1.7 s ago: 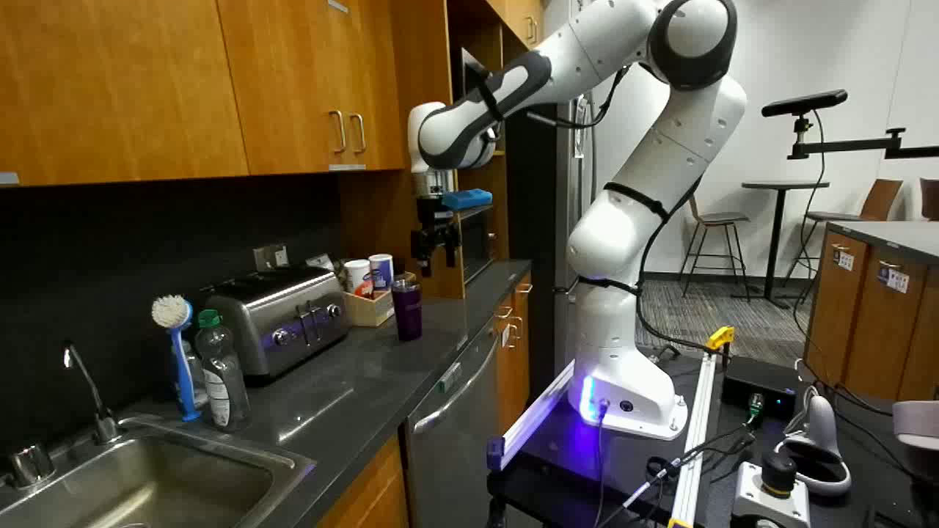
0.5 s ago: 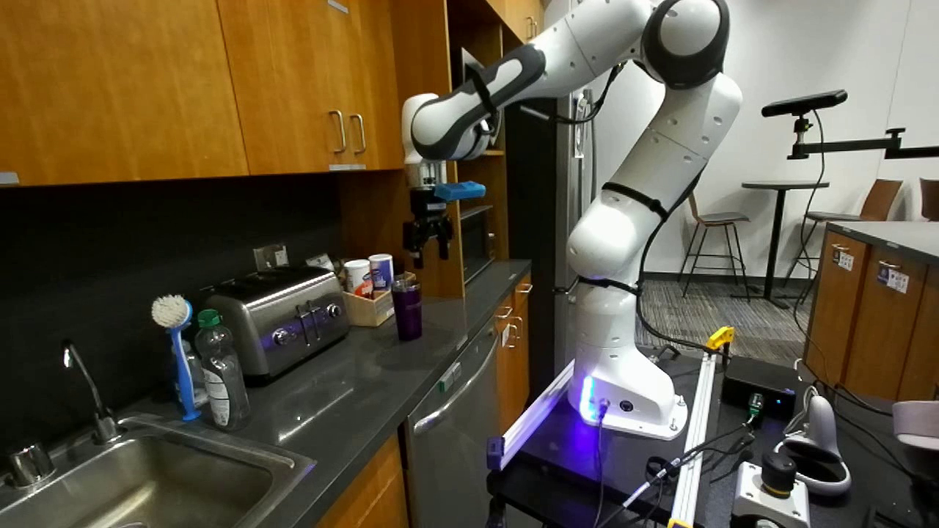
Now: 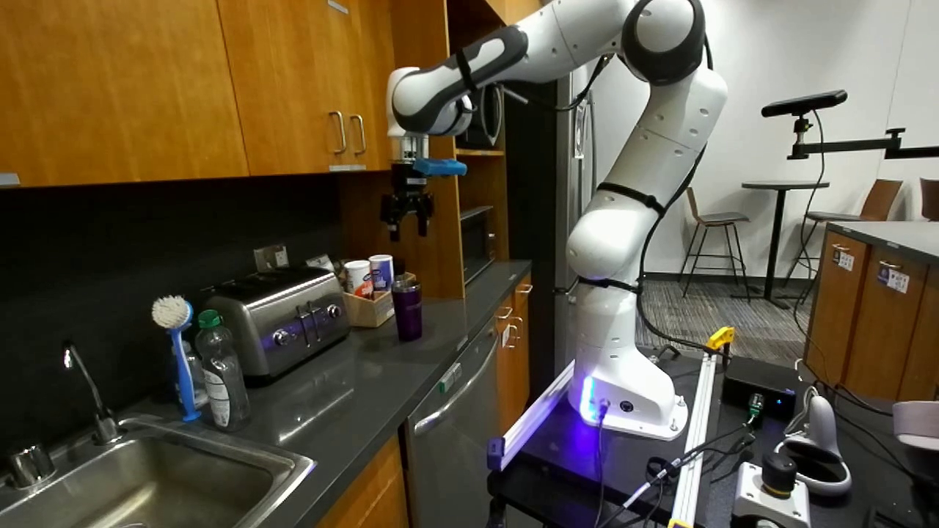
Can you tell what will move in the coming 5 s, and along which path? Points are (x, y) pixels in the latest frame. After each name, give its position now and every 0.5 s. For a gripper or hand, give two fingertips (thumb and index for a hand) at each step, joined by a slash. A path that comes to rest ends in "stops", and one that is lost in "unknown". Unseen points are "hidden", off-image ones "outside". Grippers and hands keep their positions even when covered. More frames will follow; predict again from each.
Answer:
gripper: (421, 236)/(397, 241) (424, 259)/(399, 264) (420, 263)/(394, 269) (411, 255)/(383, 259) (403, 265)/(375, 266) (397, 268)/(370, 264) (401, 258)/(373, 259) (403, 258)/(374, 260) (389, 253)/(359, 253) (398, 270)/(367, 271) (398, 275)/(367, 276)

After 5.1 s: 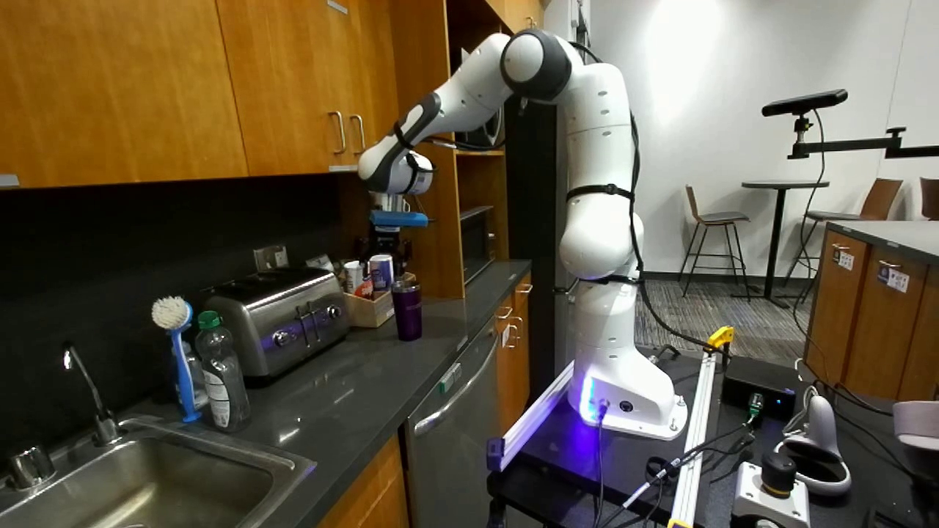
gripper: (398, 275)/(367, 276) (400, 281)/(369, 282) (397, 286)/(366, 287) (398, 288)/(366, 289) (393, 289)/(362, 292) (393, 290)/(362, 294) (390, 289)/(360, 291) (390, 262)/(361, 255) (395, 258)/(367, 256) (398, 267)/(370, 267) (404, 280)/(376, 282)

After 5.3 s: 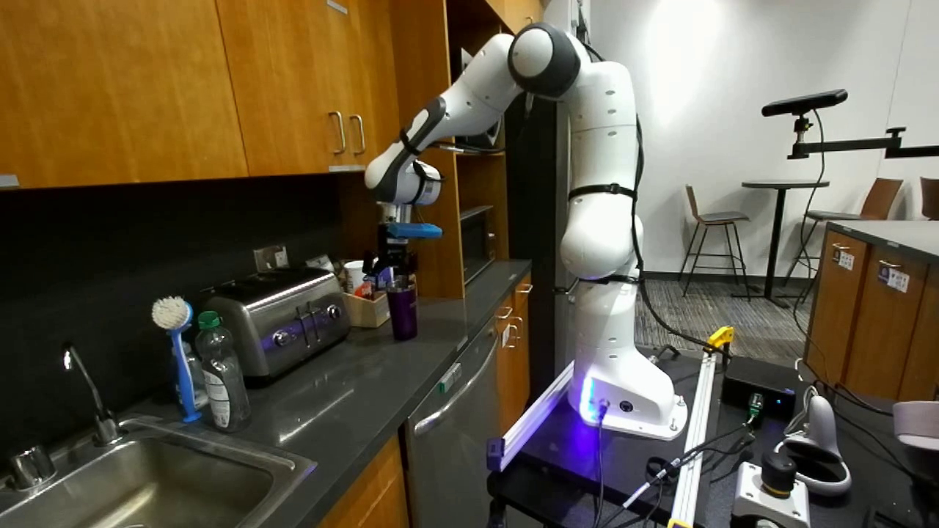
human hand on the left: outside outside outside outside outside outside (916, 160)/(910, 164) (828, 161)/(823, 165) (756, 163)/(750, 167) (691, 164)/(685, 169) (639, 169)/(633, 173)
human hand on the right: outside outside outside outside outside outside outside (877, 182)/(871, 188) (806, 181)/(799, 186) (716, 179)/(709, 183) (627, 152)/(621, 155)
gripper: (404, 288)/(376, 290) (397, 282)/(369, 282) (396, 280)/(368, 280) (394, 282)/(365, 280) (394, 280)/(366, 277) (393, 279)/(366, 278) (395, 283)/(369, 285) (394, 288)/(368, 290) (385, 302)/(360, 299) (384, 303)/(359, 301) (385, 287)/(359, 289)

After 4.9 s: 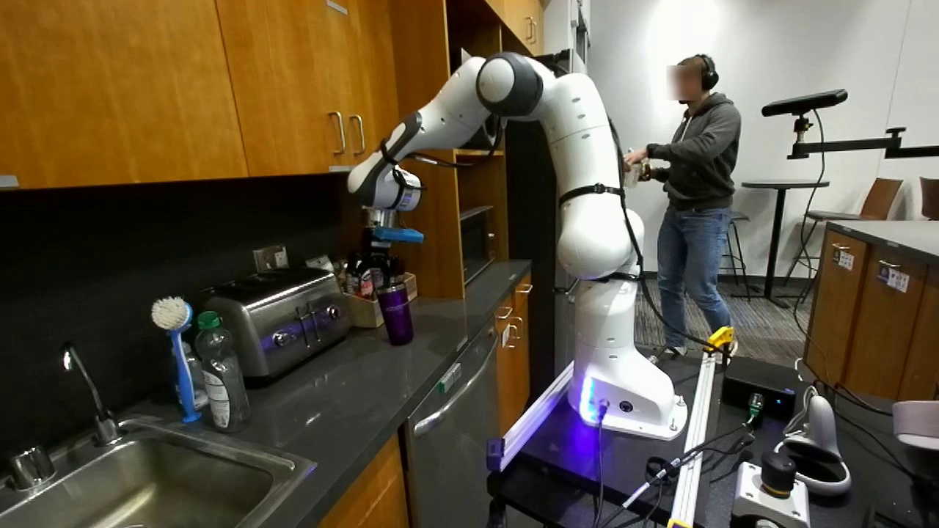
steel refrigerator door: (574, 191) (574, 191) (576, 186) (584, 177) (597, 169) (601, 167) (606, 165) (613, 161) stops
human hand on the right: (629, 155)/(624, 161) outside outside outside (645, 147)/(638, 151) (658, 154)/(651, 159) (665, 159)/(659, 165) (671, 161)/(665, 167) (671, 157)/(666, 163) outside outside
gripper: (385, 289)/(359, 290) (387, 282)/(361, 288) (390, 283)/(364, 289) (397, 282)/(371, 289) (396, 286)/(369, 292) (395, 300)/(368, 304) (392, 297)/(365, 298) (397, 295)/(370, 296) (408, 295)/(380, 301) stops

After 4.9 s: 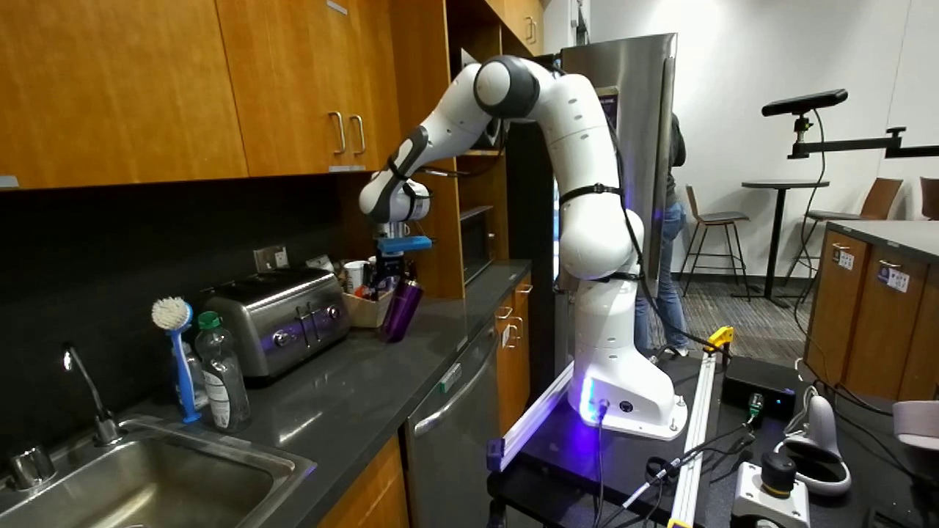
steel refrigerator door: (615, 157) (615, 157) (615, 157) (609, 162) (603, 169) (588, 180) (574, 191) stops
human hand on the left: outside outside outside outside outside outside outside (679, 120)/(680, 119) (725, 154)/(732, 159) (758, 156)/(766, 160) (731, 160)/(739, 166)
human hand on the right: outside outside (671, 150)/(666, 155) (663, 144)/(657, 149) (656, 139)/(650, 143) (654, 135)/(649, 138) (653, 131)/(648, 133) (682, 115)/(677, 113) (726, 139)/(726, 143) (761, 143)/(767, 147) (743, 147)/(741, 153)
gripper: (406, 294)/(378, 299) (419, 289)/(389, 292) (432, 281)/(402, 282) (432, 270)/(403, 275) (428, 276)/(404, 285) (425, 278)/(404, 287) (424, 278)/(412, 290) (427, 282)/(428, 297) (437, 285)/(443, 299) (409, 287)/(418, 302) (383, 300)/(398, 315)

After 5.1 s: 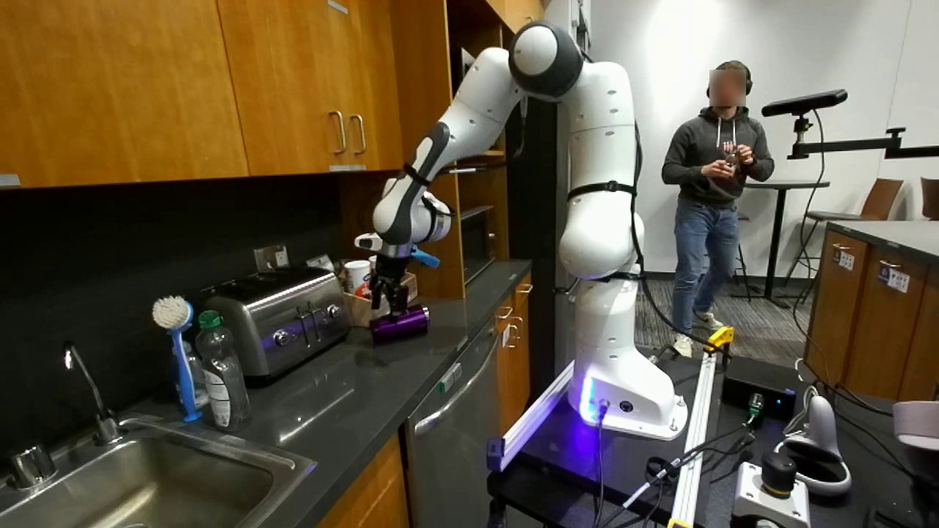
human hand on the left: (723, 161)/(732, 167) (692, 167)/(701, 174) outside outside (545, 166)/(538, 169) (509, 172)/(502, 177) (467, 179)/(459, 186) outside outside outside outside
human hand on the right: (738, 148)/(734, 154) (708, 166)/(701, 173) (662, 167)/(655, 176) outside outside (511, 175)/(502, 183) (468, 185)/(458, 194) (385, 226)/(377, 225) (360, 241)/(352, 237) (350, 249)/(341, 244) (342, 257)/(332, 249)
gripper: (377, 308)/(393, 322) (386, 307)/(406, 314) (397, 297)/(413, 305) (390, 290)/(403, 300) (383, 296)/(394, 307) (385, 303)/(395, 313) (388, 309)/(397, 319) (388, 315)/(397, 325) (389, 318)/(399, 328) stops

